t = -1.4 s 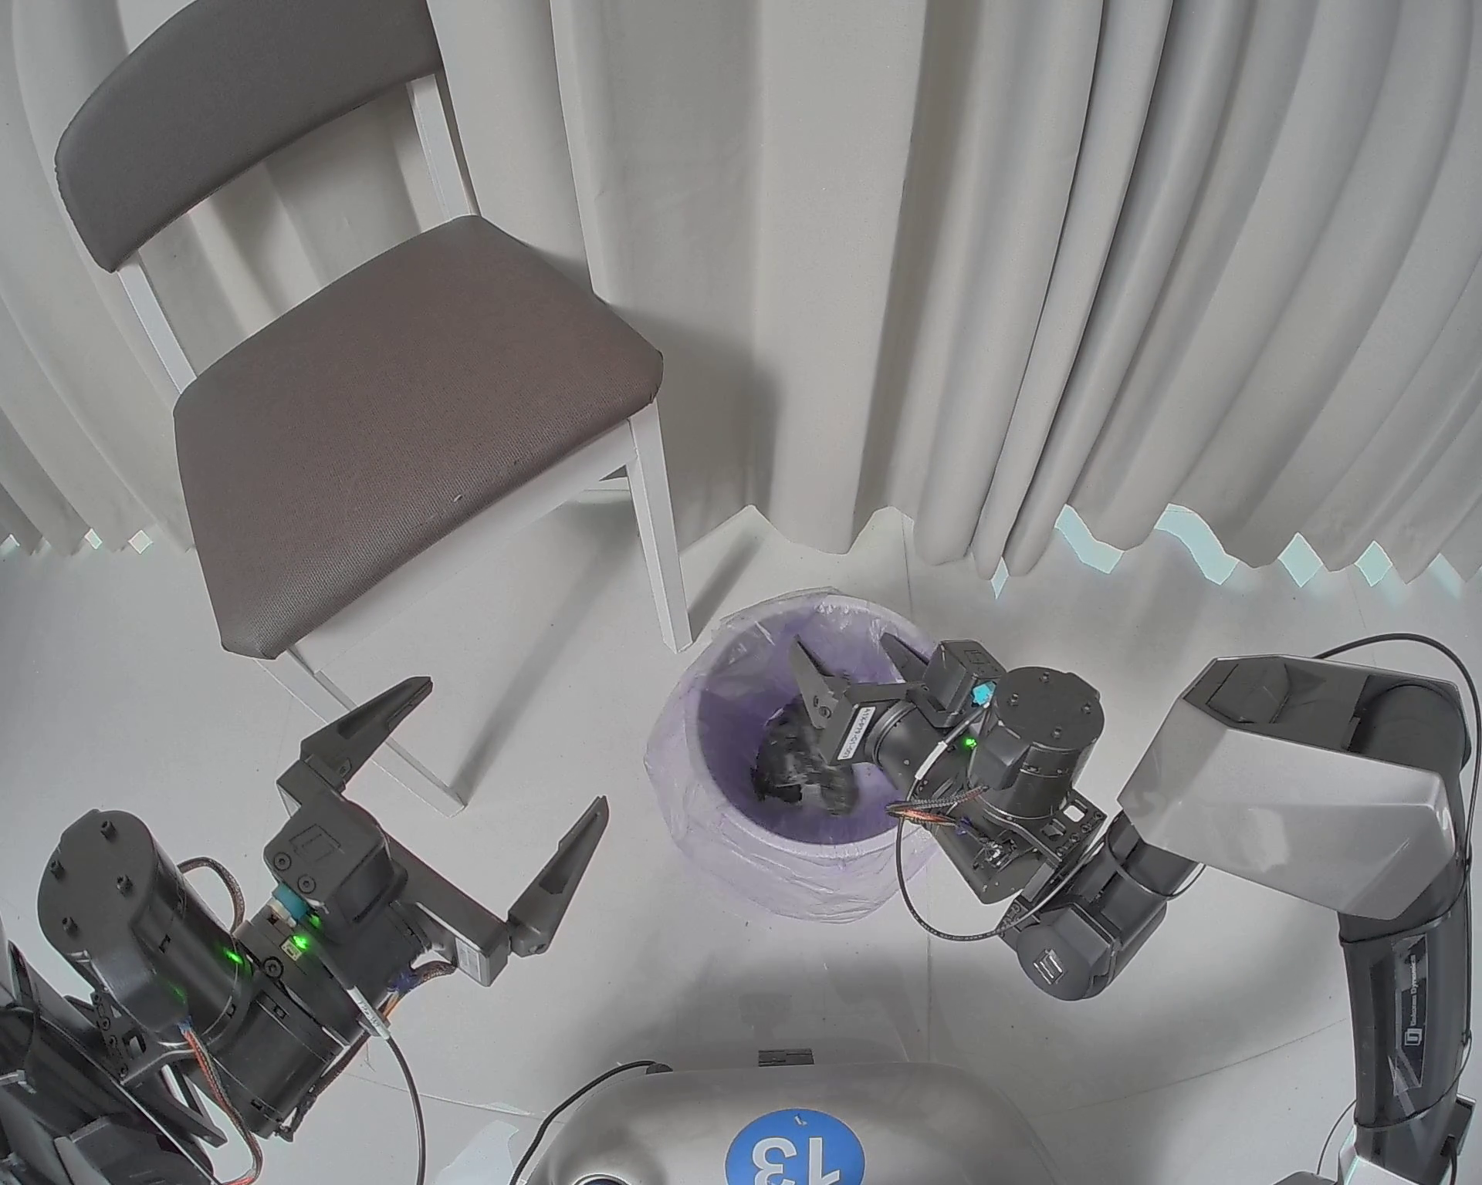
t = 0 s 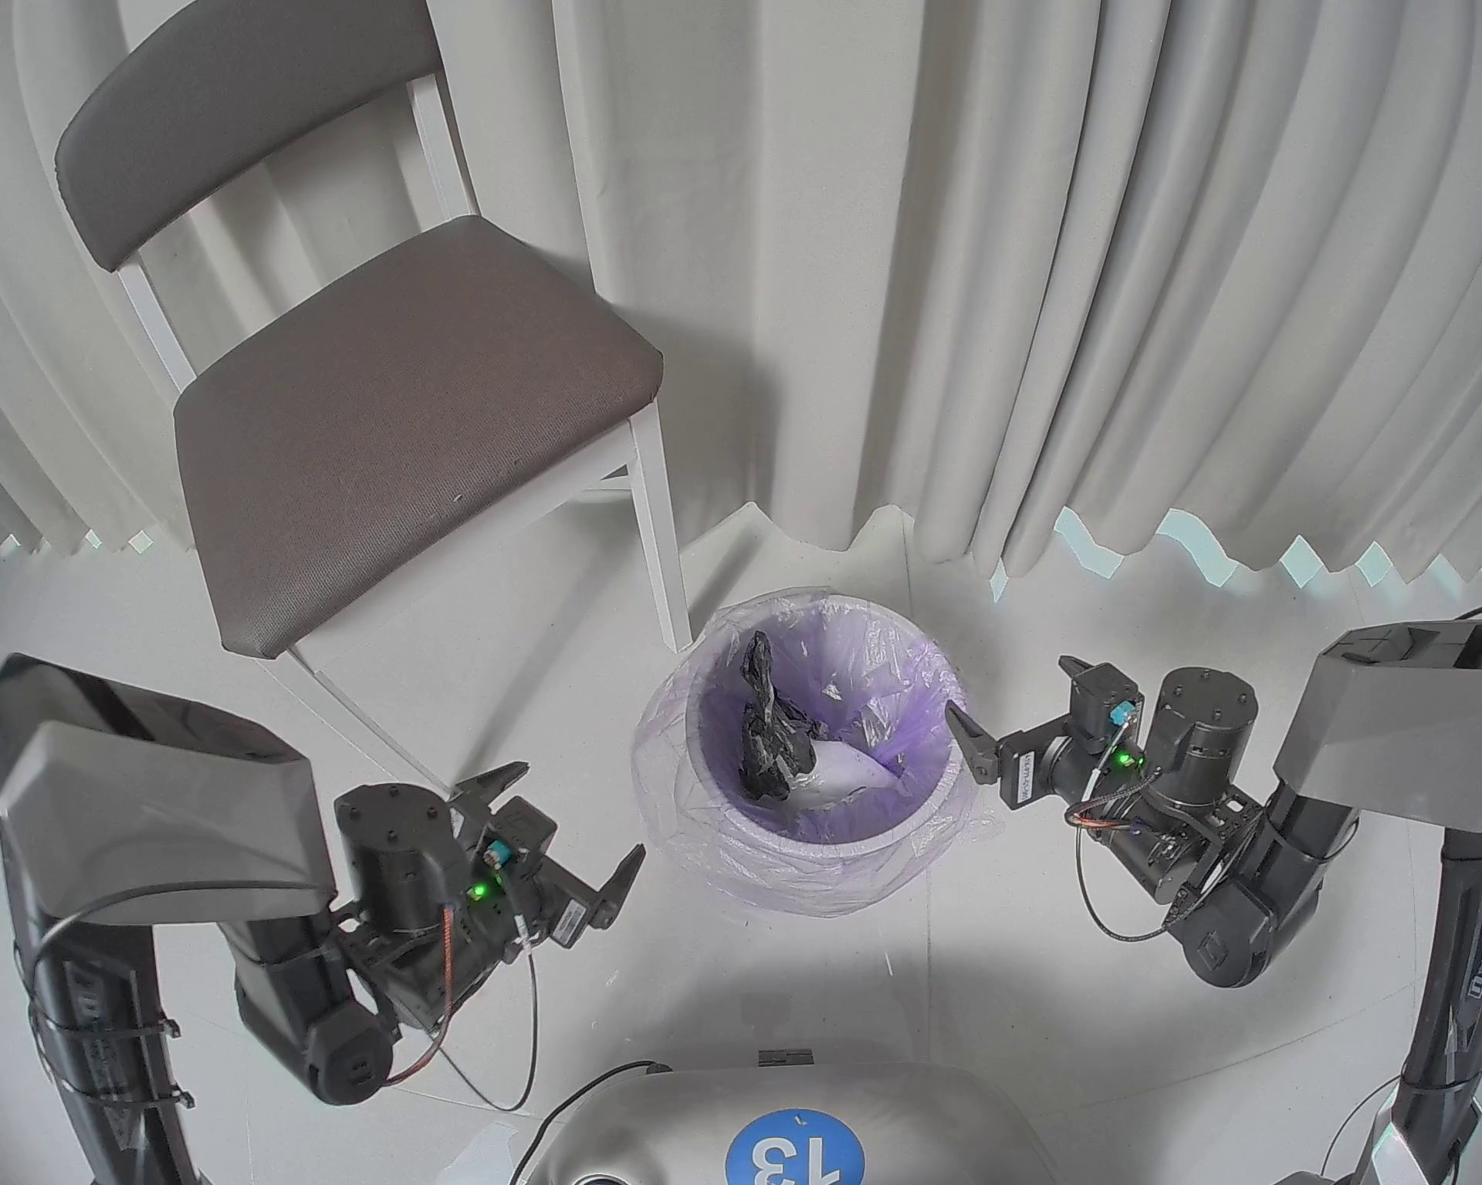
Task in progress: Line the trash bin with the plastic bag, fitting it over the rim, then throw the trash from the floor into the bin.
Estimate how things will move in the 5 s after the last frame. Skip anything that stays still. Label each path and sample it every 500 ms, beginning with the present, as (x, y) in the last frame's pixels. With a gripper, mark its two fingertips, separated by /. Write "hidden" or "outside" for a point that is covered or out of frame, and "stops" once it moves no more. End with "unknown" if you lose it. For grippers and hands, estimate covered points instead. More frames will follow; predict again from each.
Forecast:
robot's left gripper: (534, 778)/(640, 856) (584, 726)/(675, 785) (615, 710)/(697, 761) (604, 733)/(681, 787) (548, 698)/(633, 762) (535, 608)/(625, 671) (578, 600)/(663, 660) (617, 617)/(696, 679) (620, 645)/(695, 707) (590, 674)/(668, 743) (604, 732)/(674, 817)
robot's right gripper: (955, 707)/(1062, 666) (1003, 663)/(1109, 624) (1029, 638)/(1132, 602) (1049, 630)/(1149, 597) (1042, 641)/(1142, 590) (1044, 752)/(1145, 621) (1063, 779)/(1160, 629) (1085, 769)/(1179, 621) (1093, 761)/(1187, 614) (1112, 751)/(1206, 600) (1126, 754)/(1221, 598)

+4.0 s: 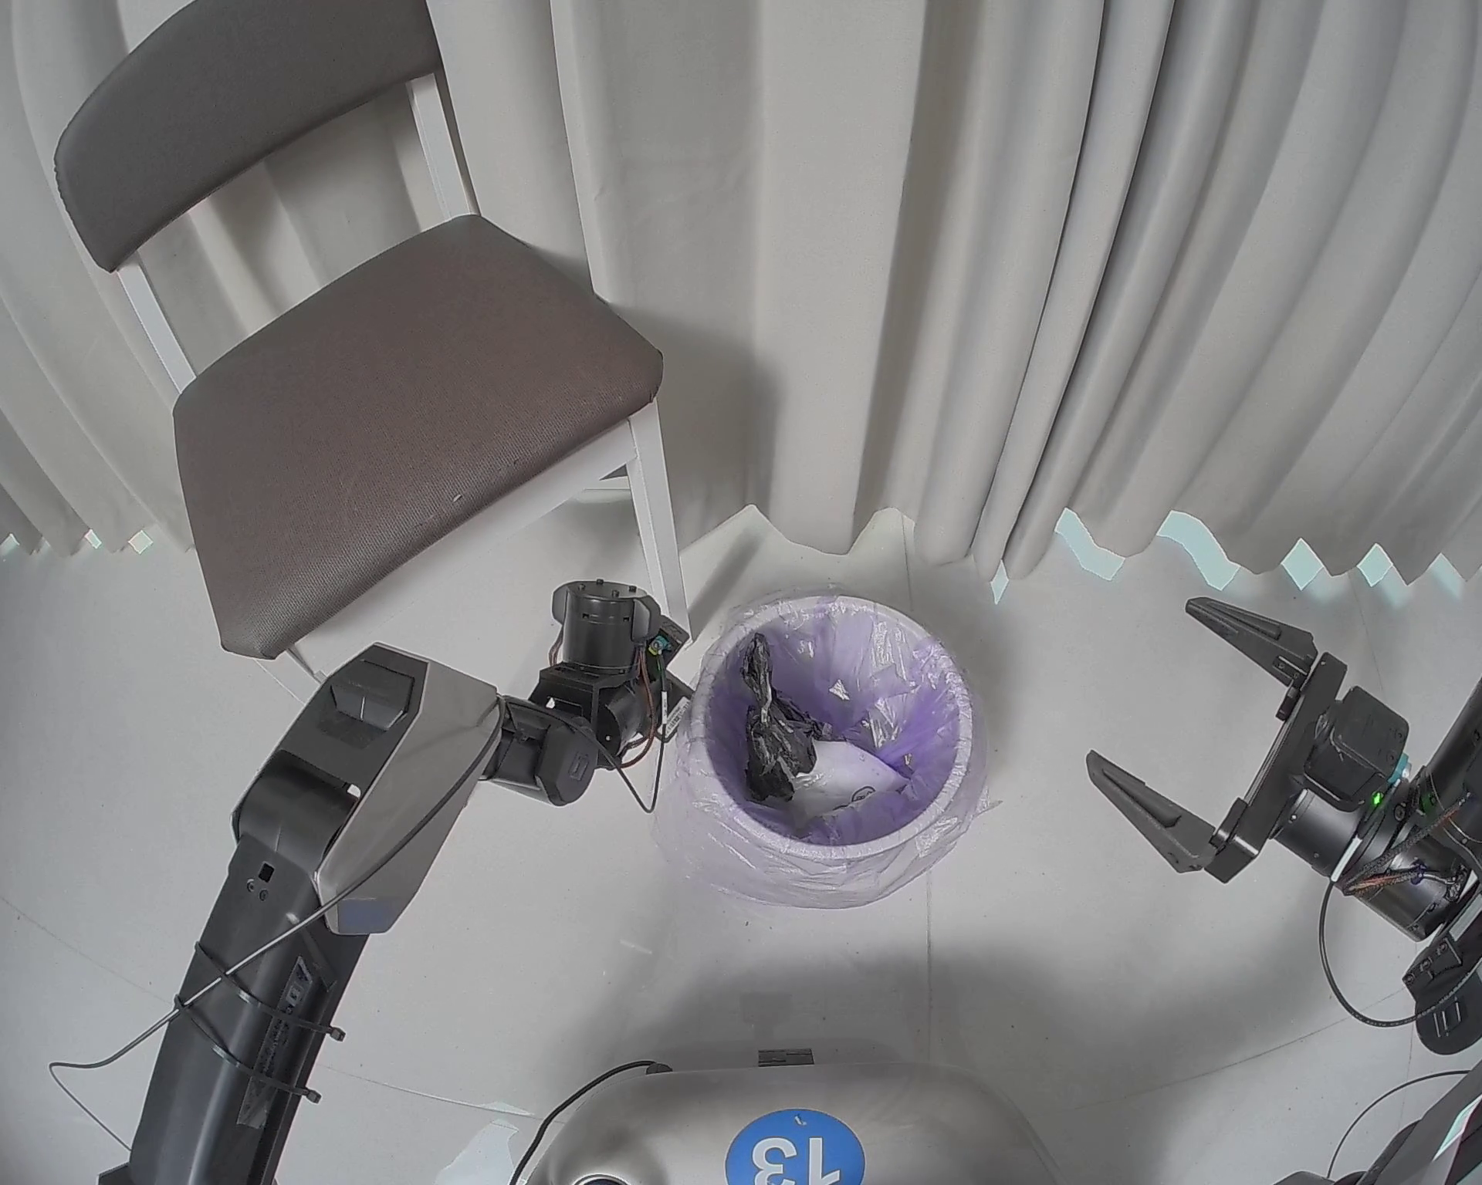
robot's left gripper: (620, 645)/(695, 707) (590, 674)/(668, 743) (604, 732)/(674, 817) (650, 755)/(714, 838) (685, 799)/(688, 803) (698, 772)/(701, 776) (701, 775)/(704, 779) (662, 766)/(723, 828) (601, 747)/(676, 815) (607, 677)/(700, 754) (646, 653)/(747, 741)
robot's right gripper: (1093, 761)/(1187, 614) (1112, 751)/(1206, 600) (1126, 754)/(1221, 598) (1142, 766)/(1227, 609) (1159, 739)/(1238, 605) (1151, 686)/(1227, 589) (1135, 684)/(1208, 608) (1134, 692)/(1206, 621) (1113, 720)/(1182, 655) (1114, 752)/(1184, 681) (1088, 778)/(1153, 702)

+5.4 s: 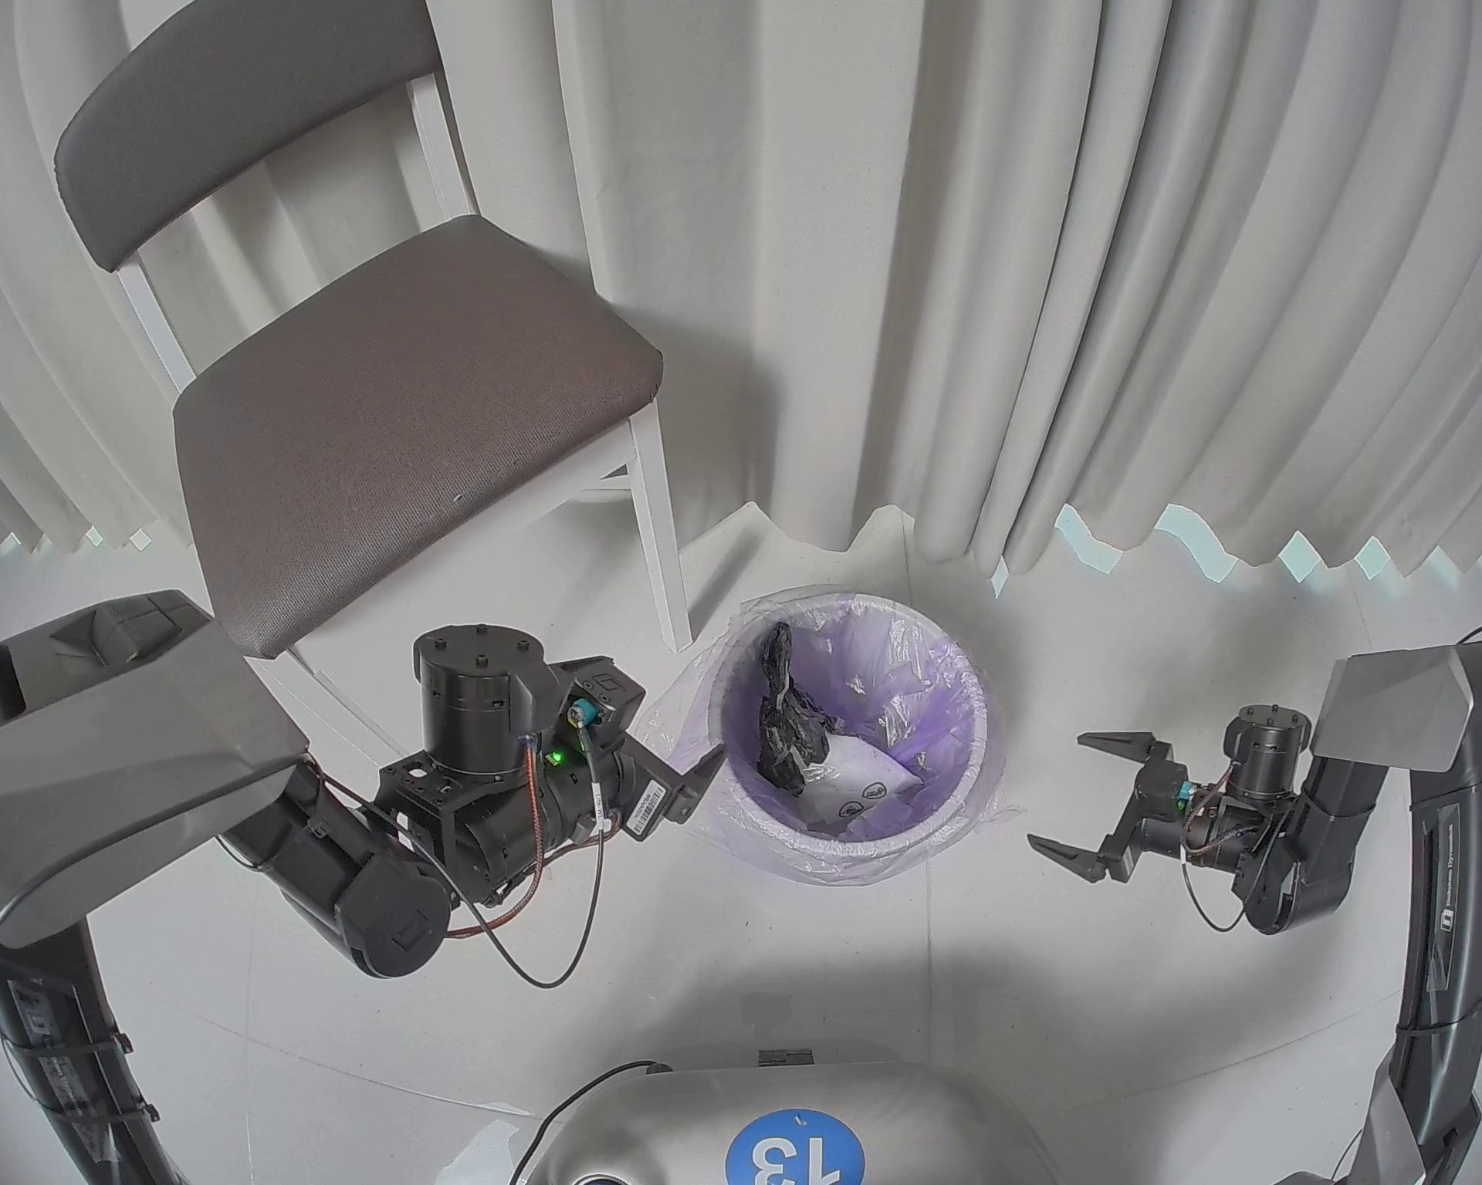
robot's left gripper: (598, 687)/(703, 771) (558, 683)/(659, 773) (562, 668)/(664, 760) (577, 657)/(679, 752) (565, 655)/(667, 749) (567, 653)/(670, 746) (560, 645)/(665, 738) (566, 633)/(671, 727) (578, 607)/(688, 702) (590, 590)/(694, 686) (588, 617)/(681, 713)
robot's right gripper: (1019, 850)/(1063, 756) (983, 838)/(1019, 750) (994, 826)/(1026, 750) (970, 776)/(982, 746) (967, 758)/(968, 754) (945, 804)/(947, 801) (931, 828)/(932, 824) (931, 851)/(952, 787) (975, 805)/(999, 739) (1033, 736)/(1061, 670) (1088, 592)/(1133, 524)

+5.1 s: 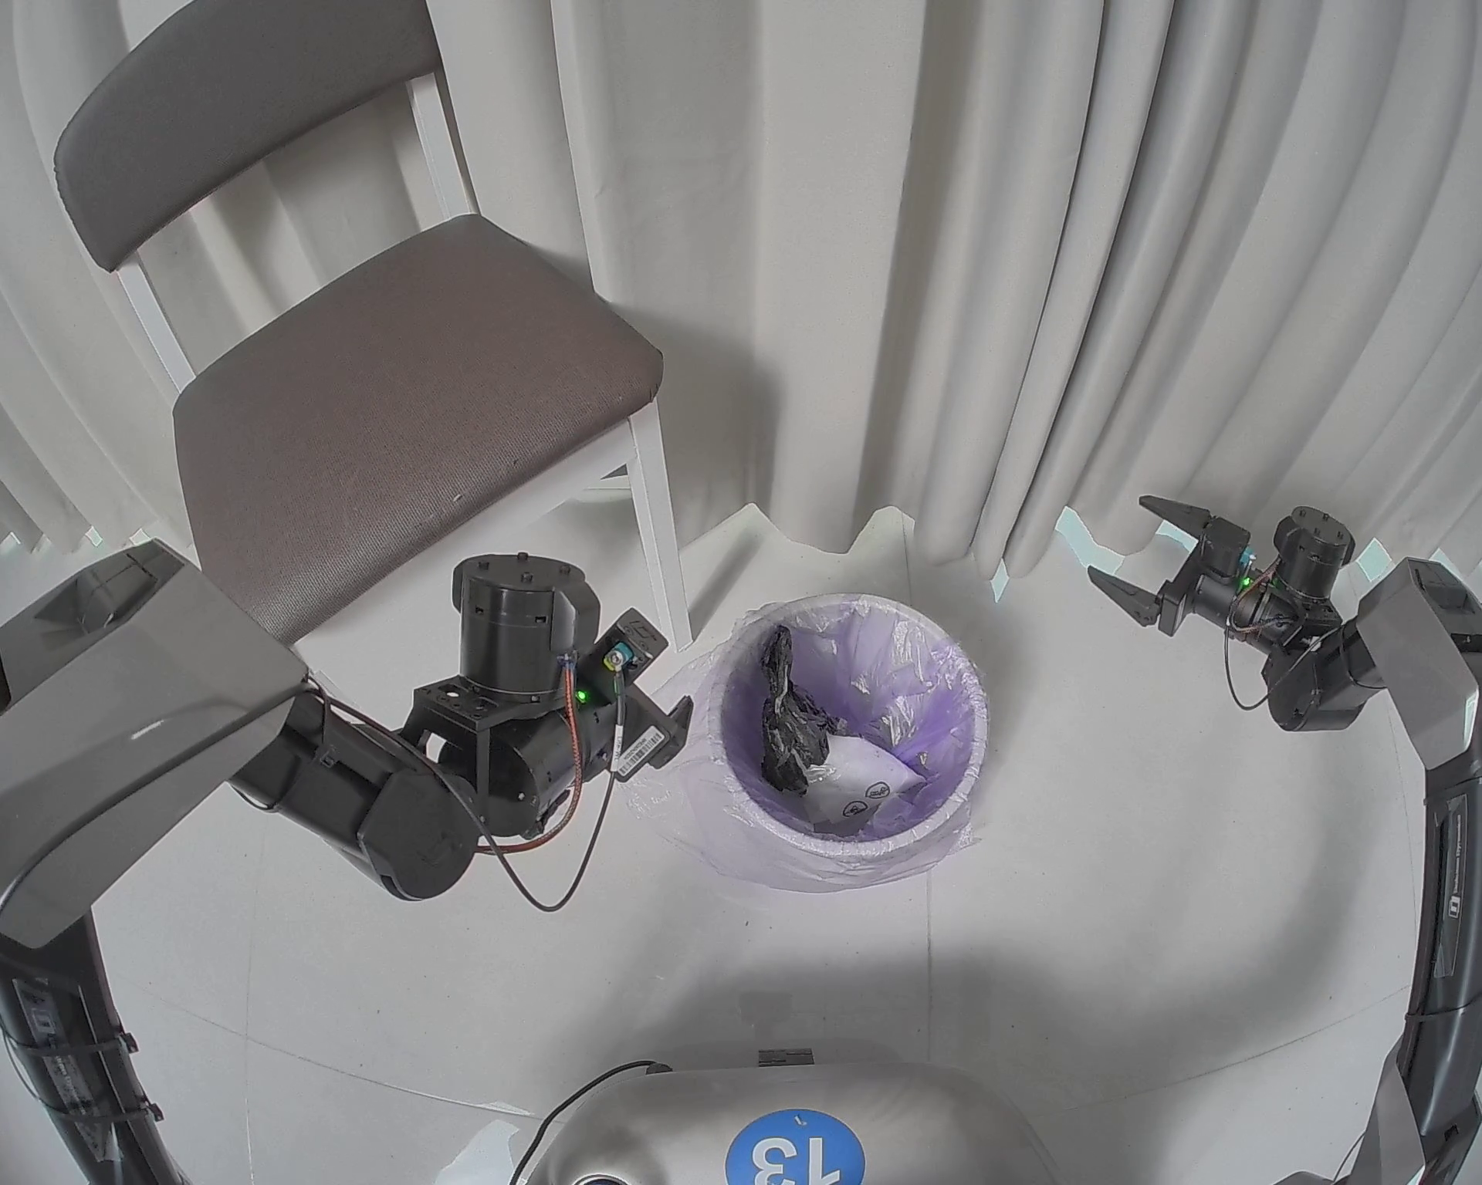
robot's left gripper: (578, 630)/(670, 725) (555, 711)/(643, 787) (611, 689)/(696, 743) (645, 718)/(719, 774) (624, 717)/(701, 772) (552, 744)/(641, 807) (493, 606)/(619, 683) (346, 423)/(492, 466) (185, 448)/(315, 470) (19, 431)/(131, 437) outside
robot's right gripper: (1094, 569)/(1146, 508) (1165, 548)/(1237, 544) (1231, 515)/(1305, 518) (1249, 550)/(1323, 550) (1254, 576)/(1328, 574) (1255, 607)/(1330, 604) (1244, 641)/(1328, 635) (1221, 517)/(1315, 525) (1213, 521)/(1313, 516) (1266, 408)/(1366, 415) (1397, 271)/outside

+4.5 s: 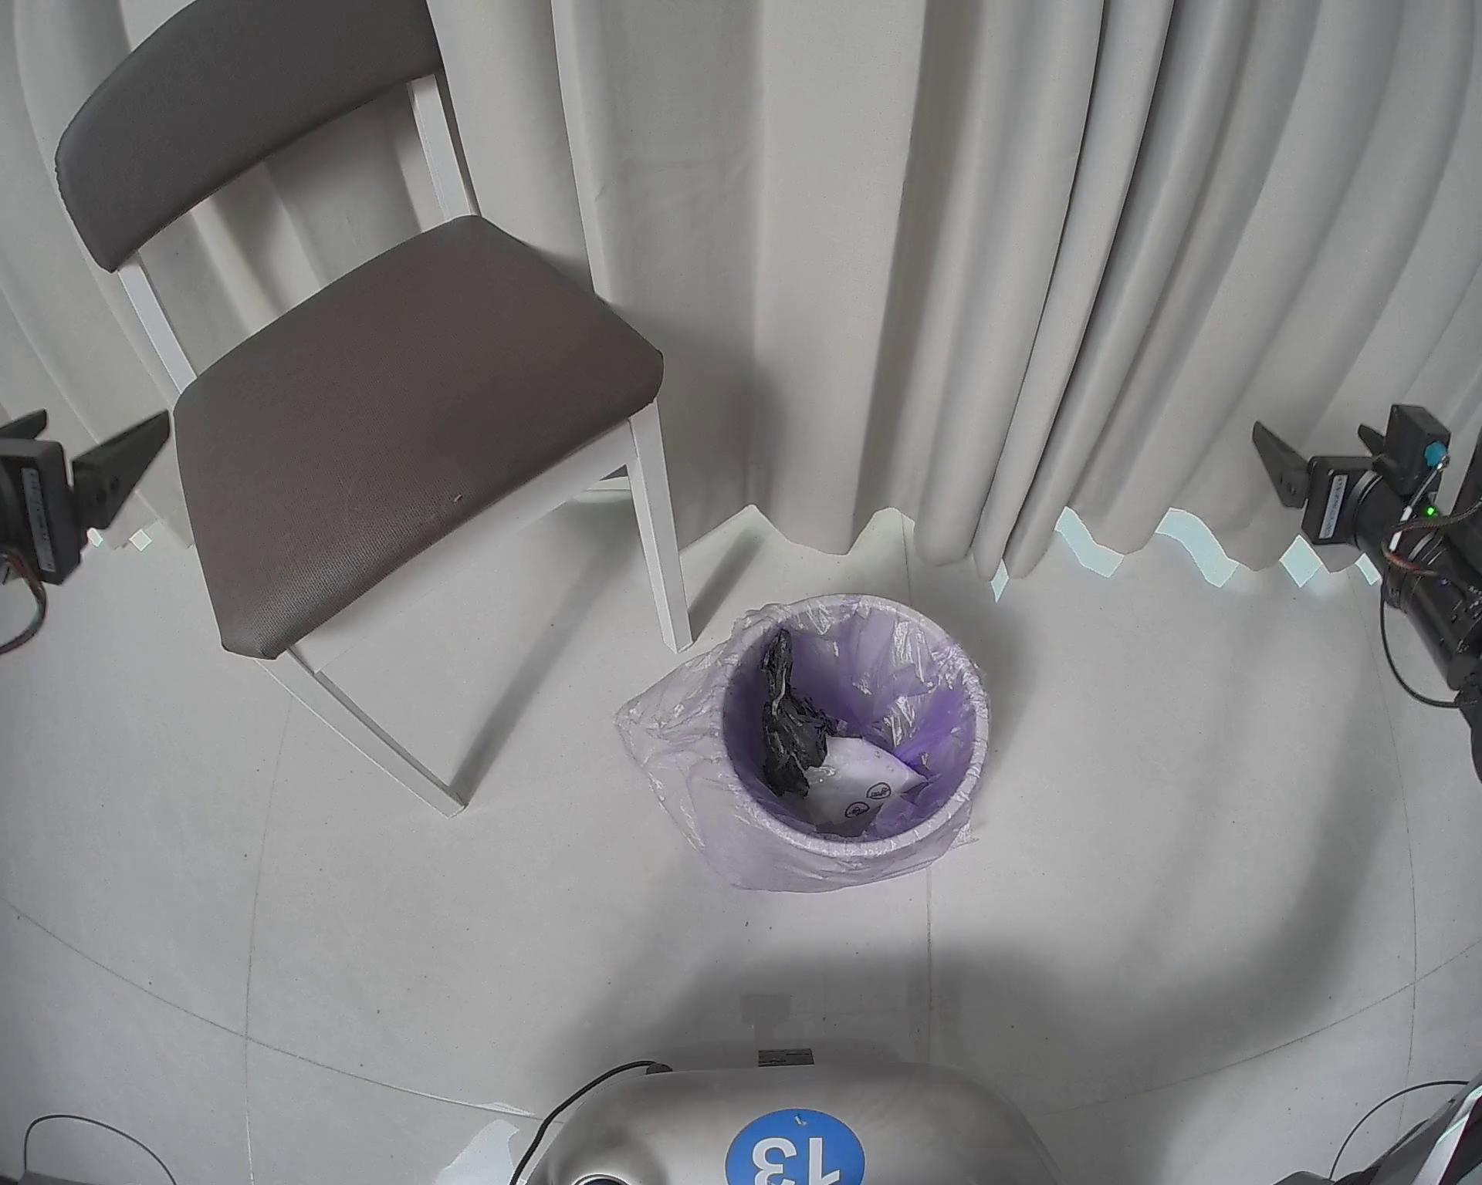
robot's left gripper: (19, 431)/(131, 437) outside outside outside outside outside outside outside outside outside/(32, 978) (61, 995)/(160, 1049)
robot's right gripper: (1266, 408)/(1366, 415) (1397, 271)/outside outside outside outside outside outside outside outside outside outside

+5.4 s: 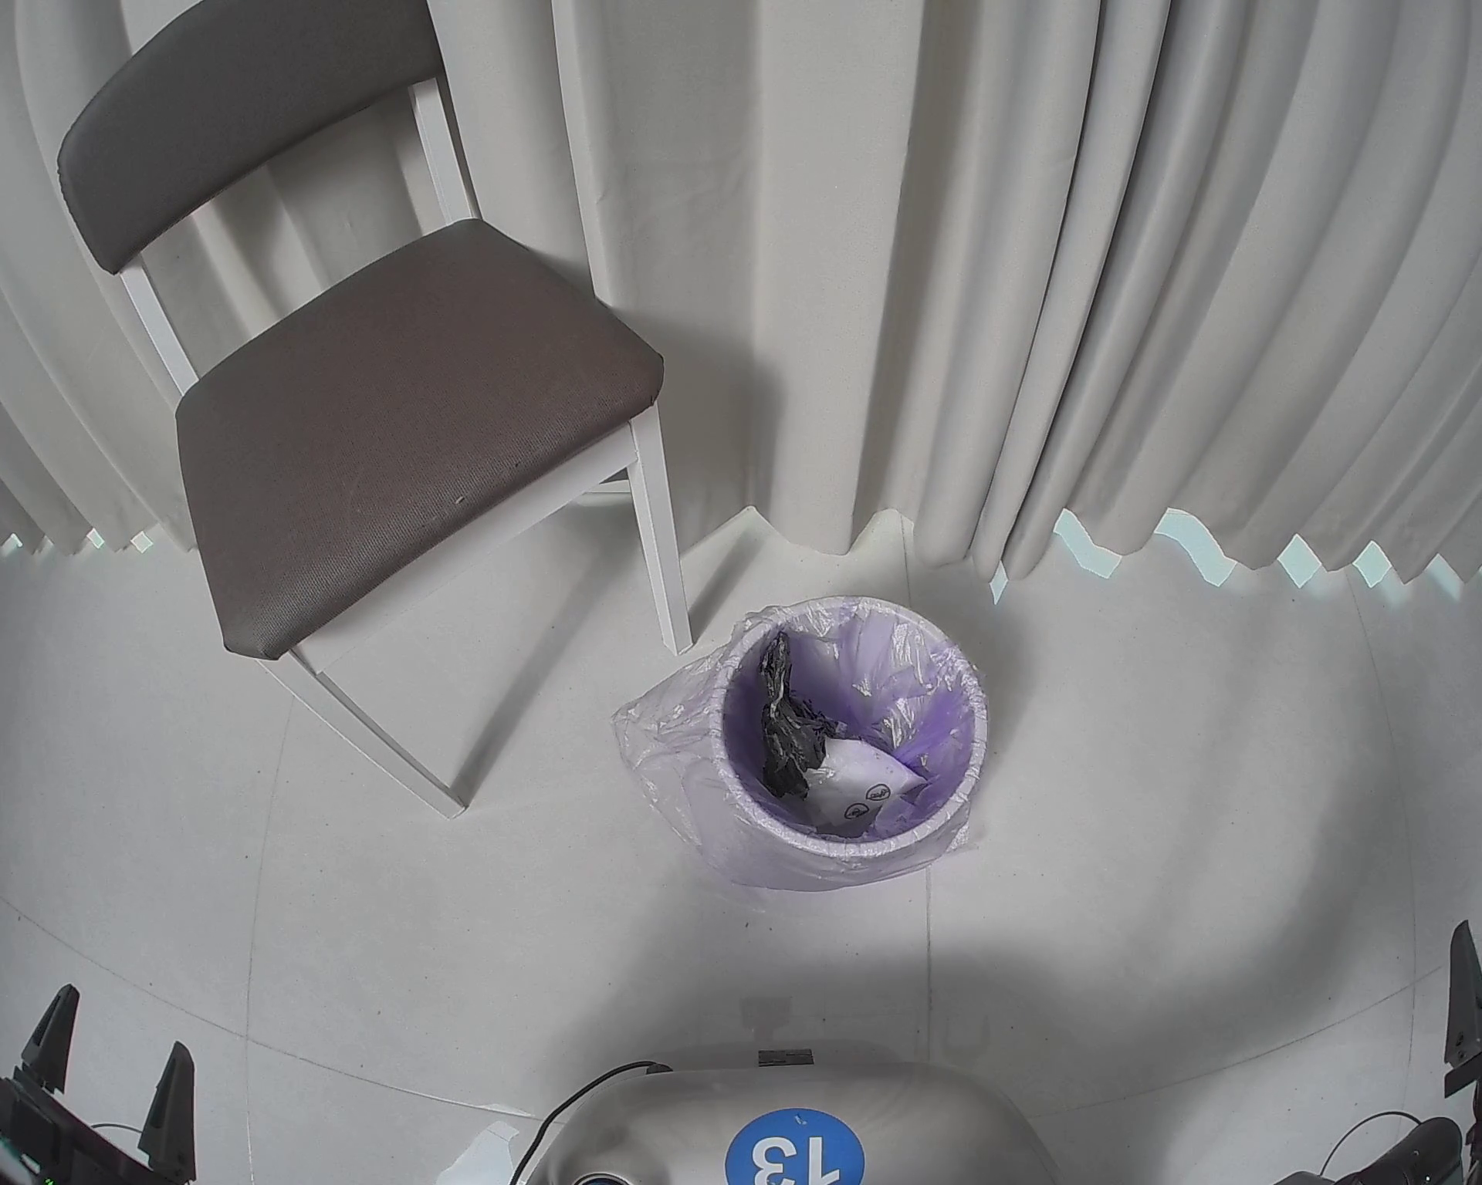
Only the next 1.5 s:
robot's right gripper: (1462, 928)/outside (1398, 993)/(1479, 936) stops

